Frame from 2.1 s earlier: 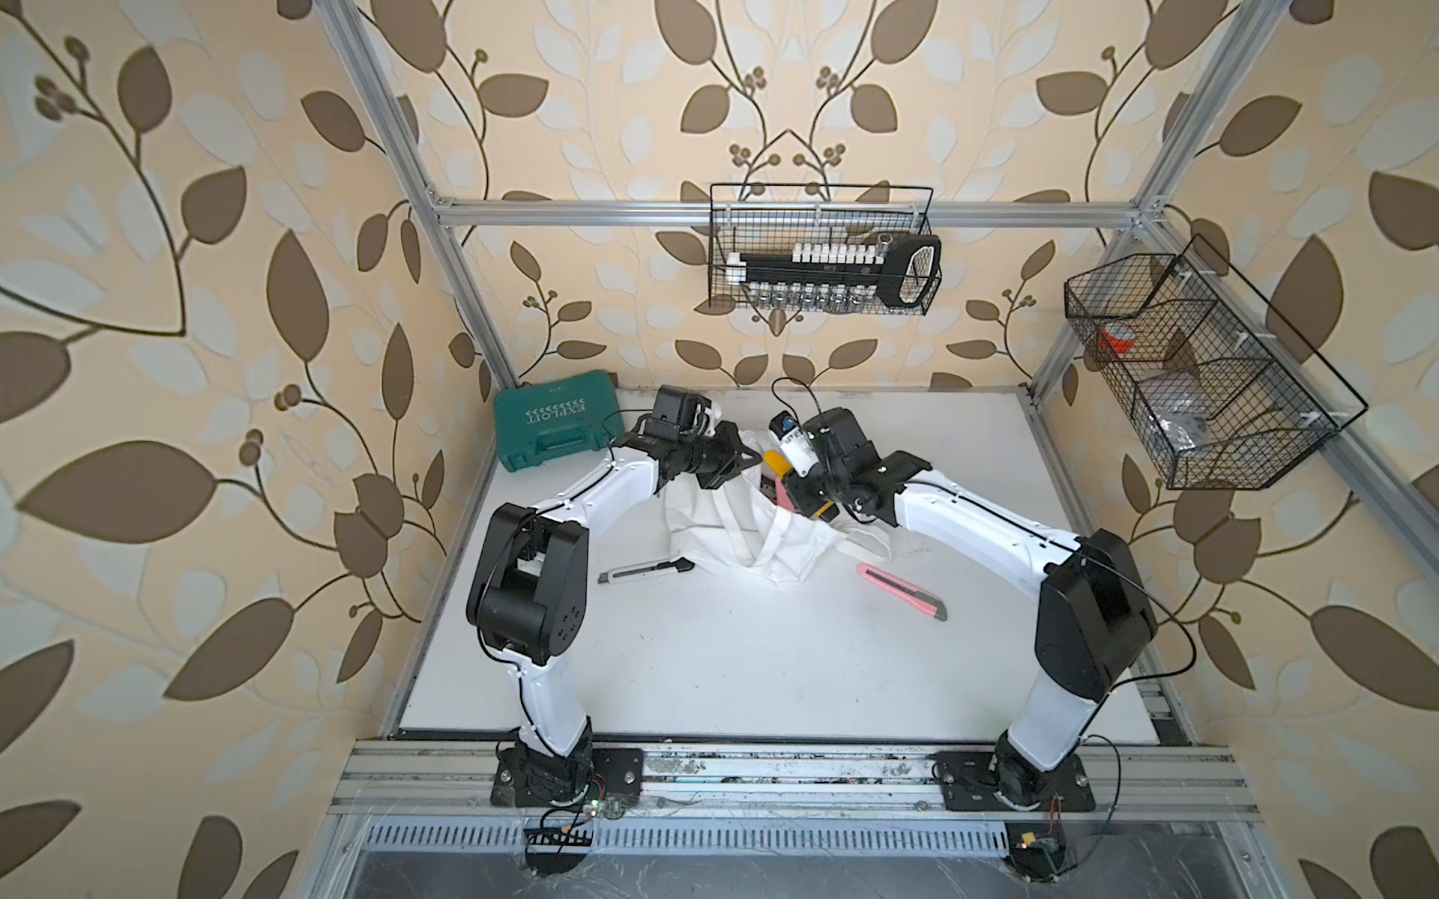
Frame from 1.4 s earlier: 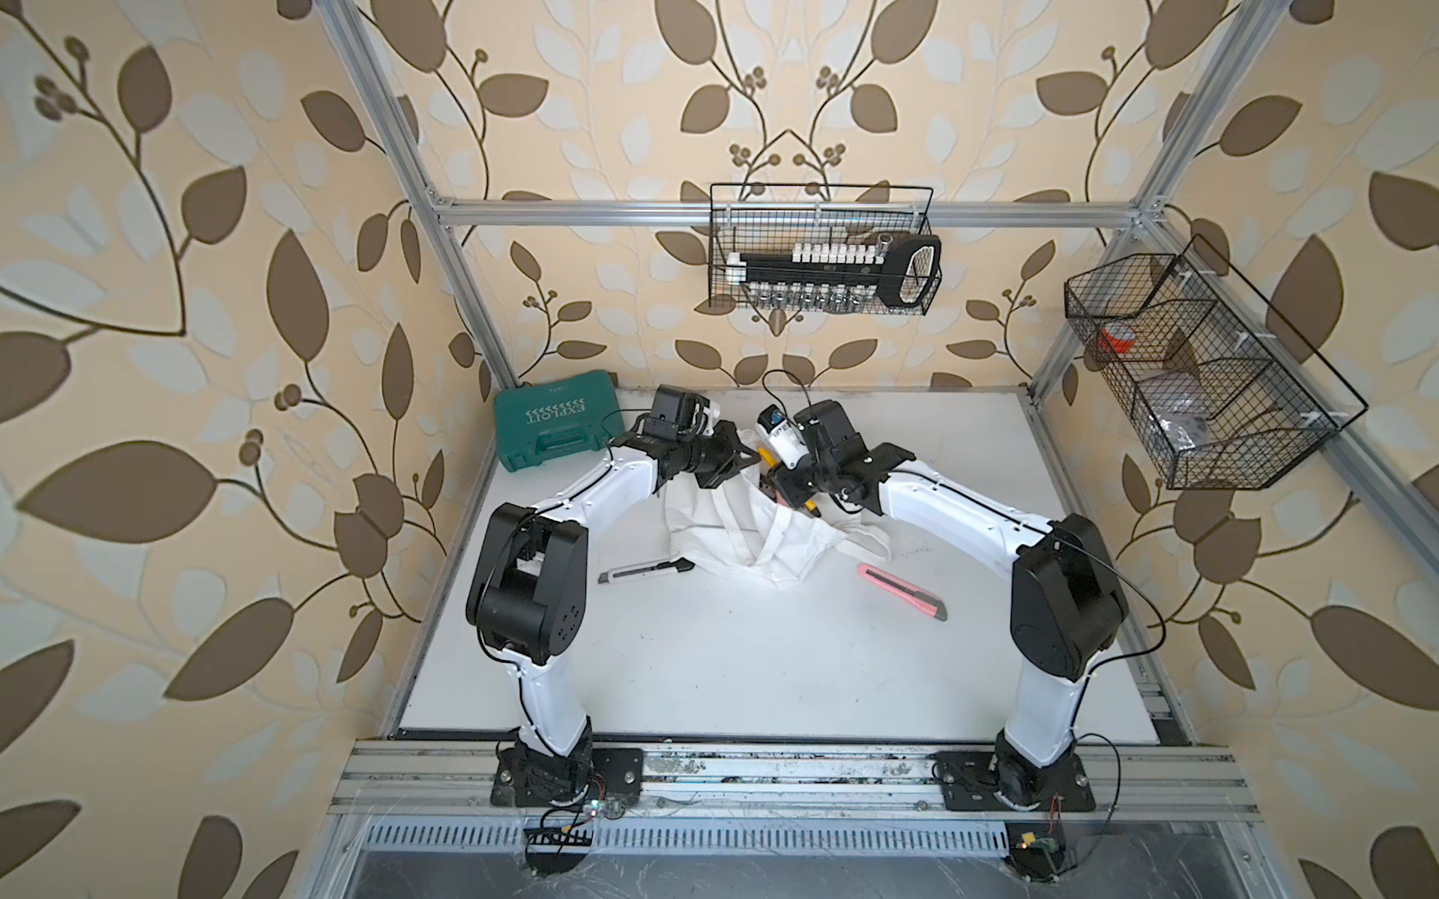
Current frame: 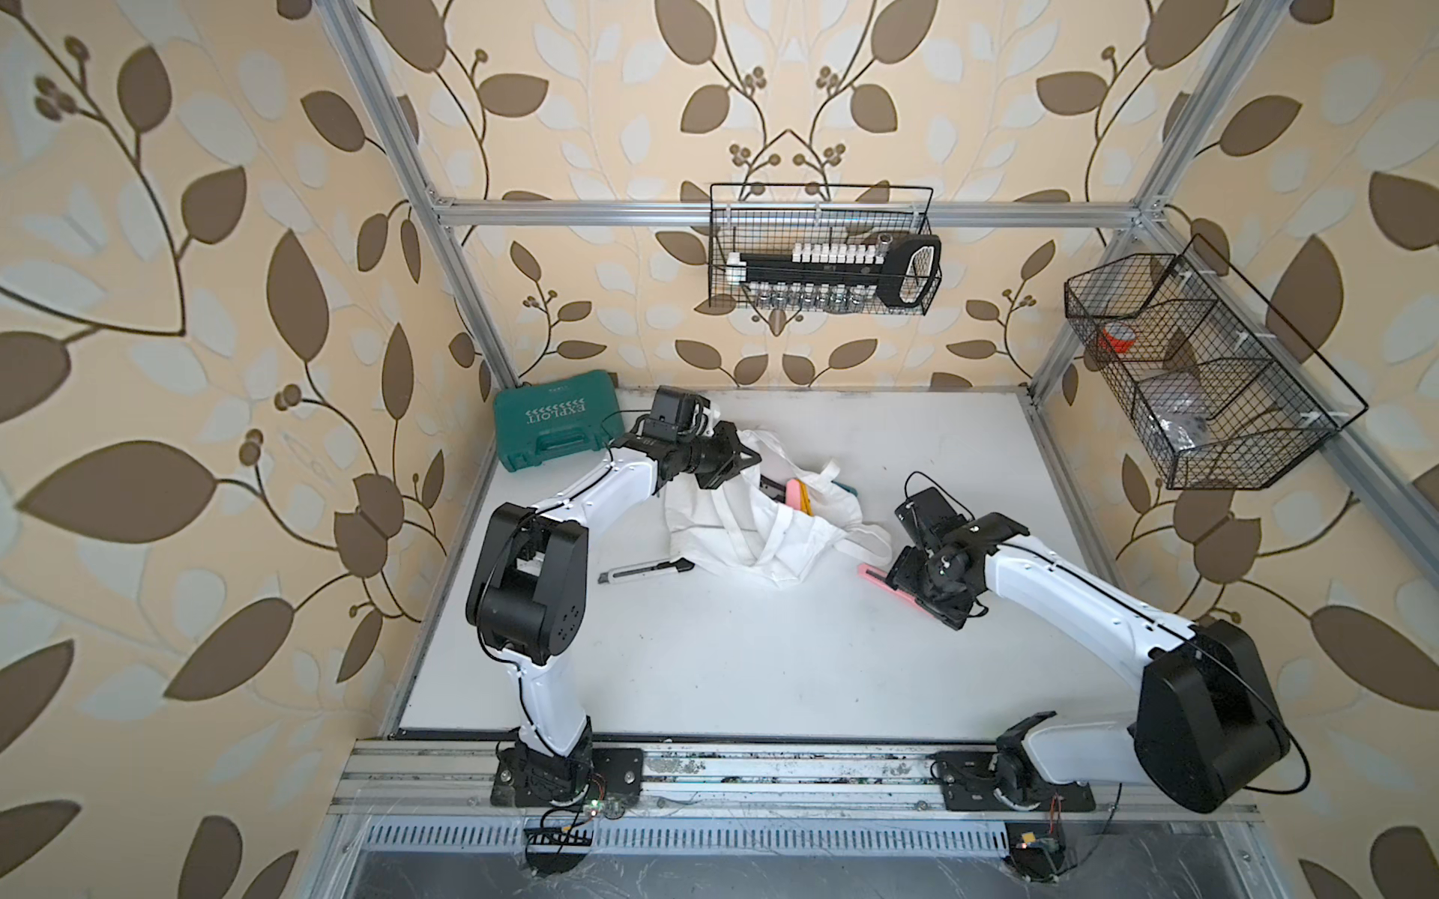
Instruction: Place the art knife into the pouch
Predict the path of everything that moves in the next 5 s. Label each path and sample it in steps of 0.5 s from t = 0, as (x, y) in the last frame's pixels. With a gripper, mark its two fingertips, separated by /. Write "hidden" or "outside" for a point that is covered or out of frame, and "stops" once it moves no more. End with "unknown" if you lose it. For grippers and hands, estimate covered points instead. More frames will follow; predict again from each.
robot's right gripper: (896, 587)/(938, 614) (896, 583)/(931, 616) (900, 576)/(932, 610) (899, 578)/(931, 610) (897, 579)/(930, 612) (898, 578)/(926, 615) (891, 575)/(920, 611) (886, 568)/(921, 595) (890, 580)/(918, 595) (886, 596)/(908, 604) (889, 605)/(904, 609)

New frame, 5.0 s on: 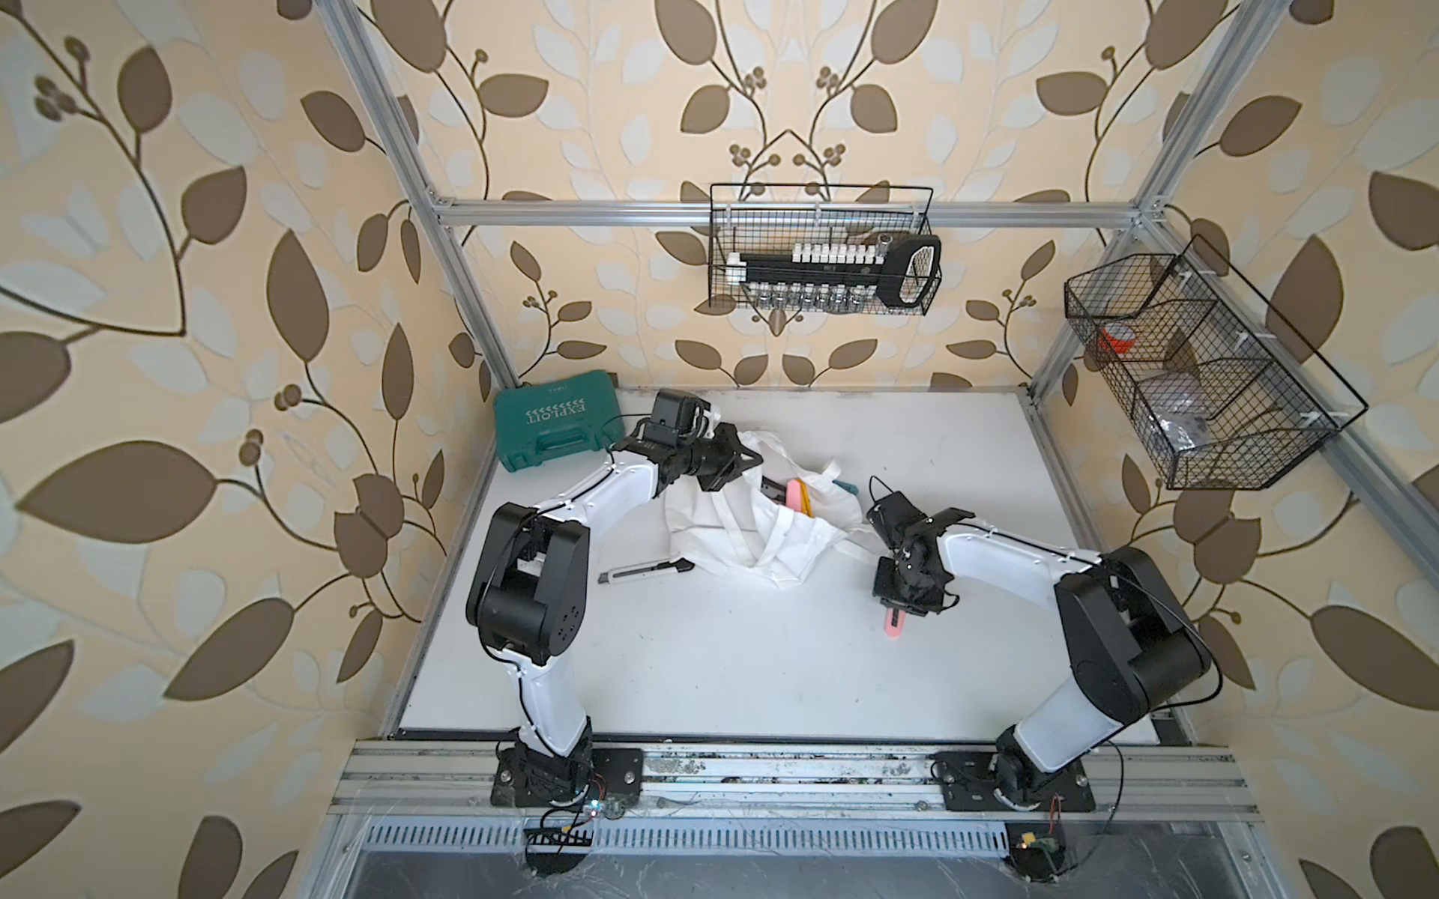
pink art knife: (897, 591) (889, 561) (841, 521) (804, 505) (787, 499) (791, 500) (796, 492) (796, 492) (793, 498) stops
robot's right gripper: (889, 605)/(904, 609) (882, 570)/(899, 572) (833, 537)/(849, 536) (789, 534)/(804, 532) (780, 485)/(804, 484) (802, 510)/(853, 498) (729, 641)/(759, 600) (684, 639)/(702, 595) (654, 602)/(670, 559) stops

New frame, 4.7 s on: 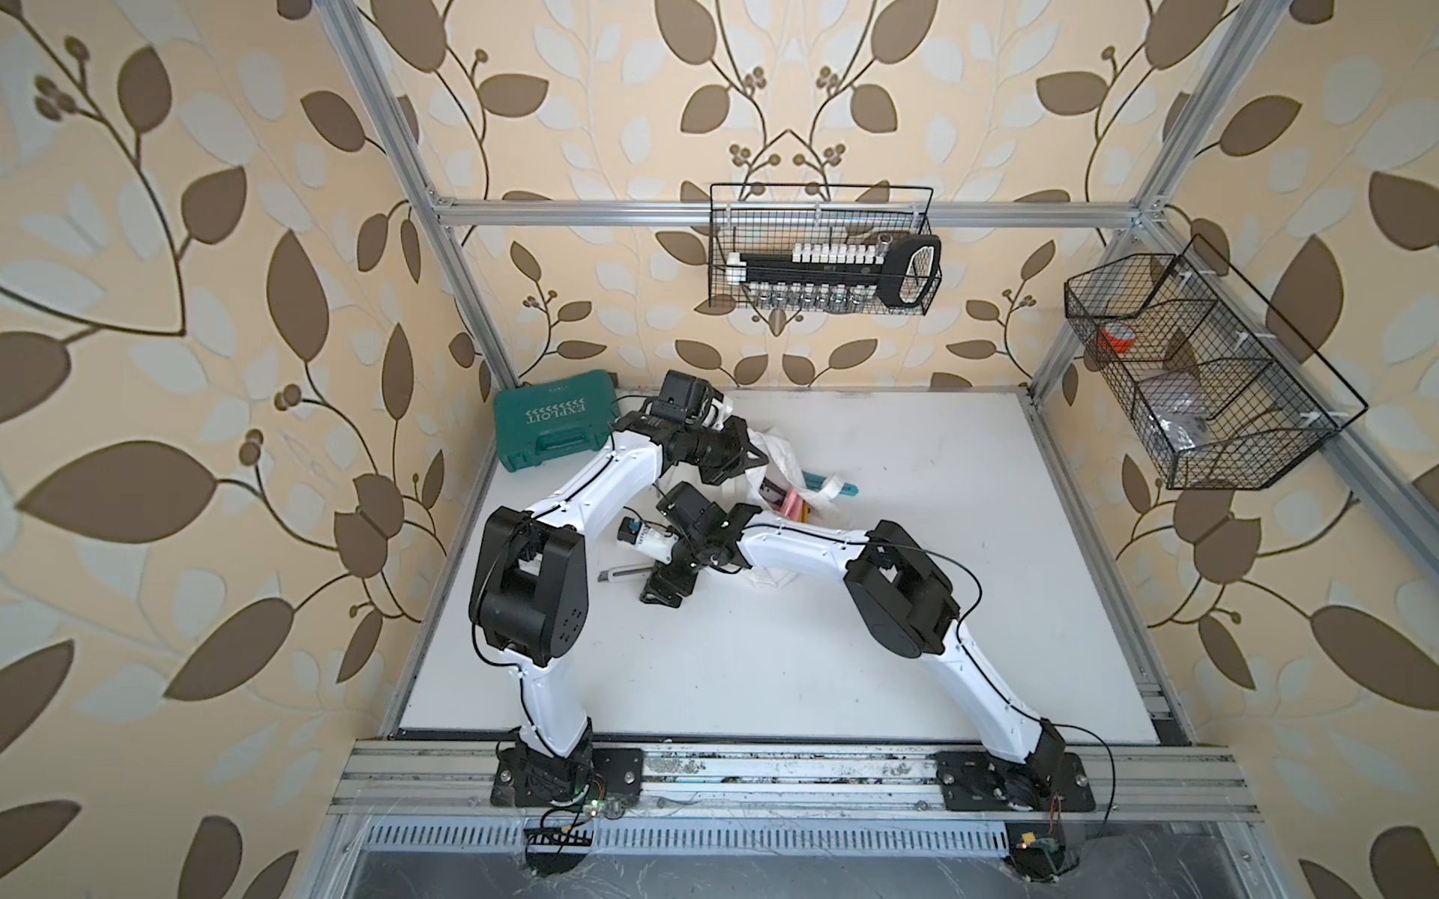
slim grey and black art knife: (645, 571) (648, 573) (656, 579) (677, 591) (728, 611) (780, 569) (830, 535) (804, 511) (787, 500) (773, 498) (759, 494)
robot's right gripper: (644, 598)/(658, 558) (663, 597)/(674, 571) (668, 599)/(676, 583) (701, 611)/(708, 599) (756, 640)/(764, 627) (808, 605)/(819, 593) (846, 569)/(859, 559) (827, 558)/(839, 549) (778, 504)/(813, 486) (806, 512)/(845, 497) (812, 505)/(813, 504)

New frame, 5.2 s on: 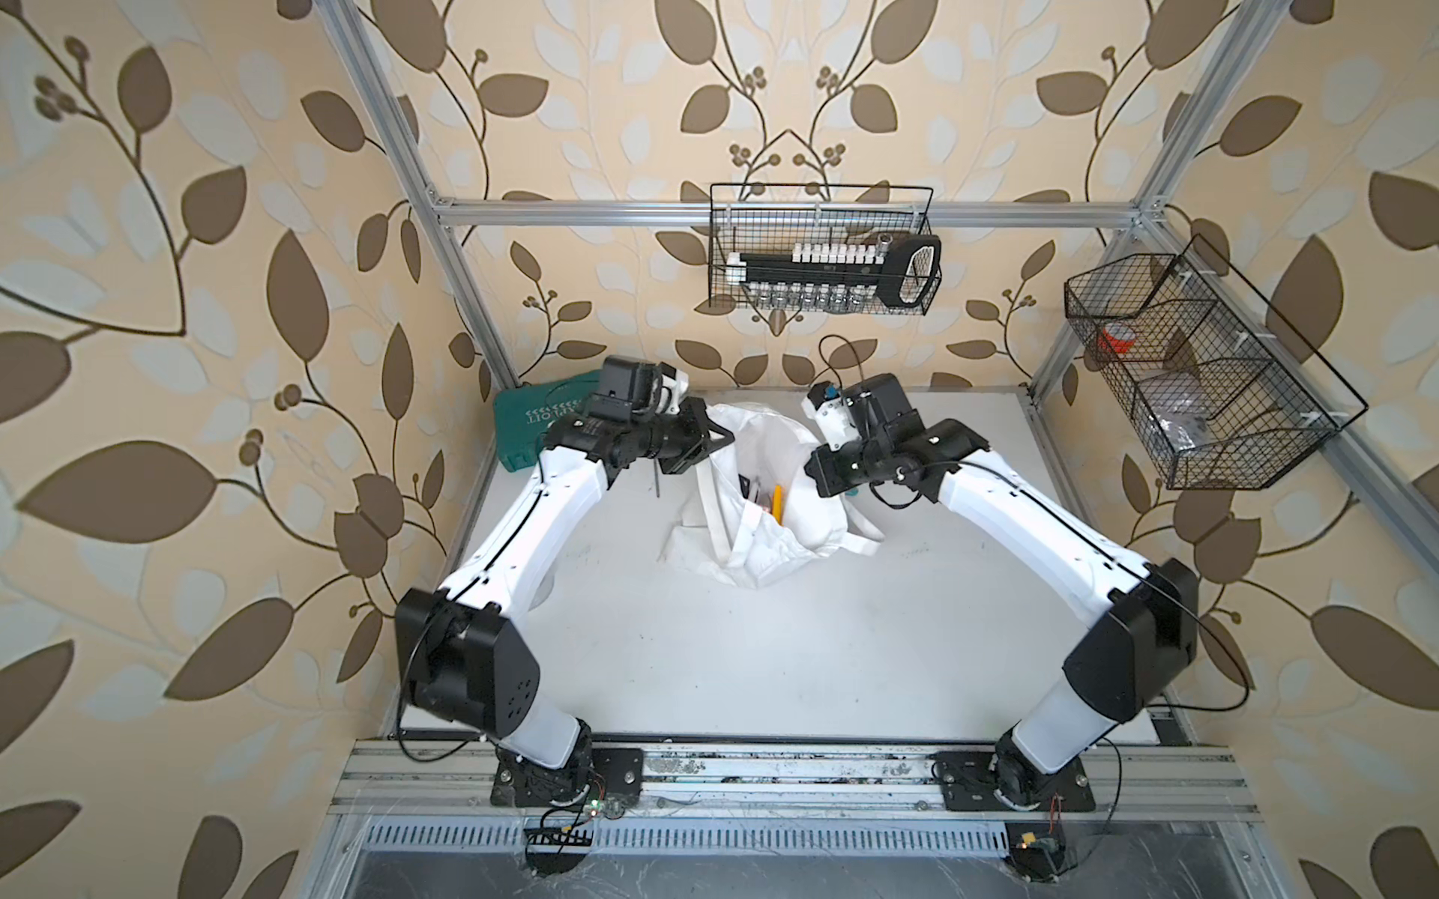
robot's left gripper: (730, 437)/(731, 437) (687, 418)/(688, 417) (682, 452)/(683, 451) (678, 474)/(678, 472) stops
robot's right gripper: (807, 470)/(808, 470) (785, 450)/(786, 450) (791, 485)/(822, 475) (834, 468)/(868, 465) (803, 496)/(837, 479) (798, 494)/(832, 476) (797, 496)/(831, 477) (806, 509)/(832, 495) (812, 509)/(827, 502) (836, 523)/(851, 517) (813, 507)/(844, 496)

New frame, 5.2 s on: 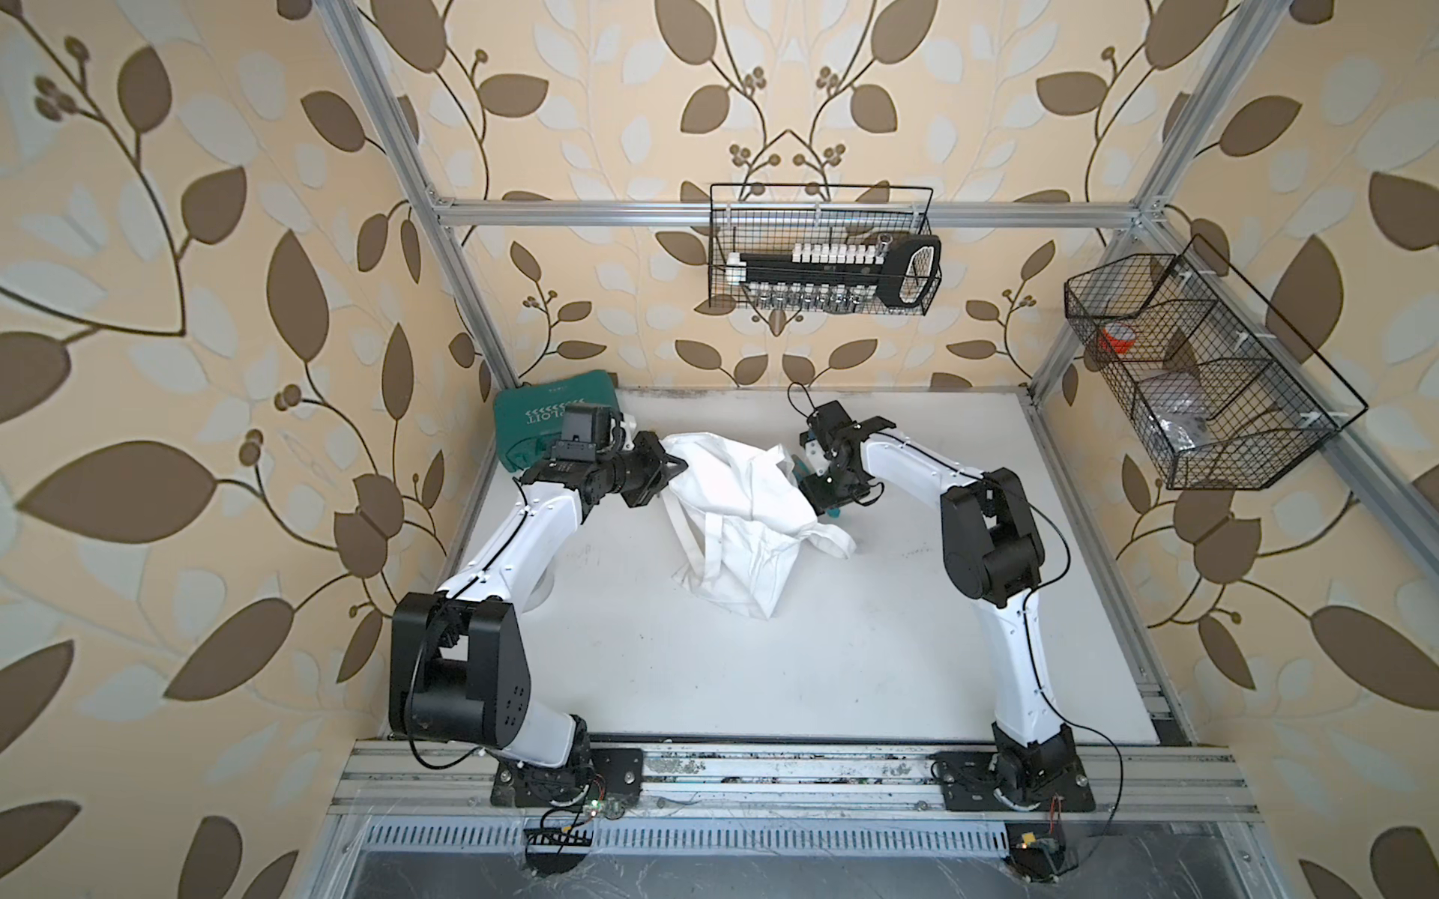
white cloth pouch: (744, 517) (744, 517) (744, 517) (745, 518) (746, 519) (750, 521) (751, 521) (751, 523) (766, 516) (810, 508) (841, 517)
teal art knife: (816, 490) (820, 492) (827, 494) (813, 488) (799, 482) (765, 491) (749, 476) hidden hidden hidden hidden
robot's left gripper: (684, 466)/(685, 465) (685, 466)/(685, 465) (685, 466)/(685, 465) (685, 465)/(686, 464) (697, 462)/(698, 461) (706, 464)/(707, 463) (707, 463)/(708, 461) (707, 465)/(708, 464) (707, 465)/(708, 463) (760, 452)/(762, 452) (730, 454)/(751, 439)
robot's right gripper: (810, 510)/(839, 498) (819, 502)/(830, 498) (832, 512)/(843, 508) (868, 477)/(881, 472) (827, 506)/(840, 498) (782, 541)/(794, 532) (761, 493)/(791, 472) (774, 479)/(813, 463) (768, 510)/(769, 510) (884, 479)/(885, 479) (891, 496)/(891, 496)

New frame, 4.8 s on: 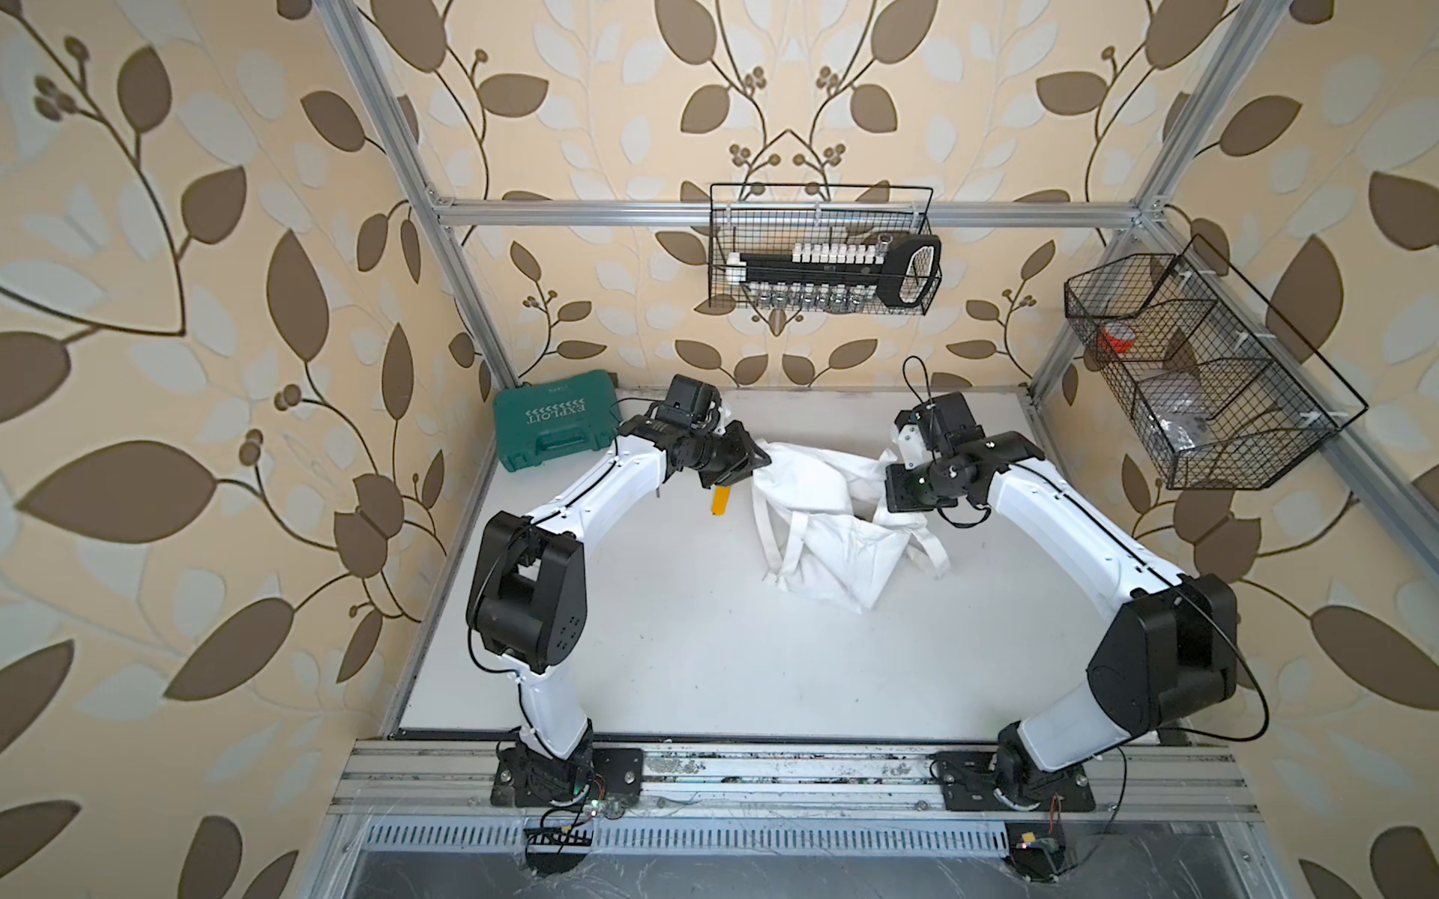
orange art knife: (724, 481) (724, 481) (724, 481) (724, 481) (722, 481) (725, 483) (717, 478) (723, 467) (748, 484) (780, 506) (814, 499)
robot's left gripper: (756, 468)/(767, 459) (699, 463)/(722, 451) (707, 489)/(734, 487) (708, 487)/(735, 488) (710, 490)/(731, 492) (721, 490)/(733, 491) (711, 494)/(724, 494) (710, 461)/(725, 461) (743, 484)/(759, 486) (776, 510)/(792, 514) (804, 511)/(818, 514)

